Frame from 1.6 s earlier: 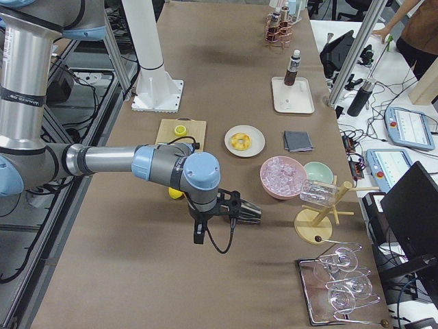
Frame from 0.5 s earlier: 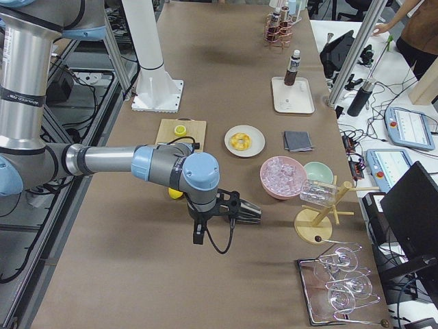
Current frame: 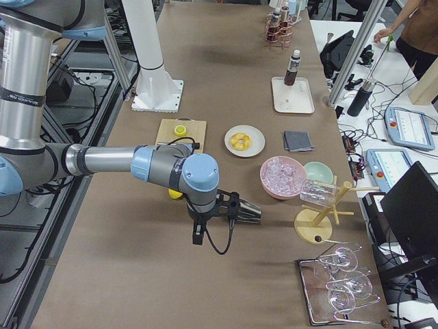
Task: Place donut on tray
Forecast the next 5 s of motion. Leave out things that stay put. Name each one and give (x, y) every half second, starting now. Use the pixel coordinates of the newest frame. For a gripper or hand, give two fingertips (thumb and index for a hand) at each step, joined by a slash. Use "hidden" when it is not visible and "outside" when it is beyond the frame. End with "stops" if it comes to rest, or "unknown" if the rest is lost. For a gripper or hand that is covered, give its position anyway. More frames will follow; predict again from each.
black robot gripper: (197, 244)/(198, 239) (213, 227)/(214, 222) (227, 210)/(229, 204) (237, 186)/(238, 182) (241, 169)/(242, 164) (240, 158)/(241, 153) (240, 156)/(240, 151) (240, 157)/(241, 152) (240, 158)/(241, 153) (239, 158)/(240, 153) (241, 155)/(242, 151)

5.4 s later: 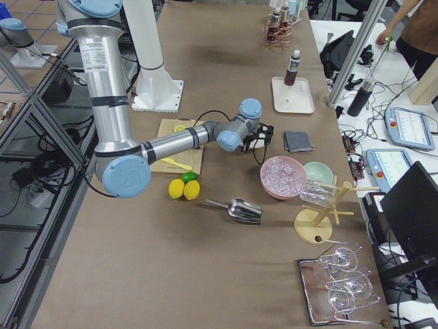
white round plate: (251, 134) (266, 121) (281, 109) (295, 96) (294, 92) (293, 93) stops
black robot gripper: (244, 151)/(245, 148) (261, 137)/(262, 134) (278, 123)/(279, 120) (294, 110)/(294, 107) (292, 105)/(293, 102) (292, 105)/(293, 102) (291, 107)/(292, 104) (291, 109)/(291, 105) (284, 119)/(285, 114) (265, 147)/(265, 142) (245, 174)/(246, 169)

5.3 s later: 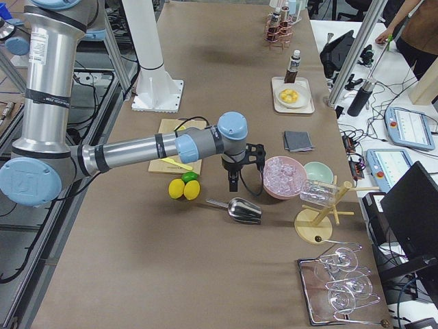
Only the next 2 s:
black robot gripper: (233, 191)/(234, 186) (222, 223)/(222, 218) (217, 236)/(217, 231) (216, 240)/(216, 234) (215, 243)/(215, 237)
person's hand: (382, 39)/(376, 43) (381, 39)/(376, 43) (384, 39)/(378, 43) (388, 38)/(382, 43) (391, 38)/(385, 43)

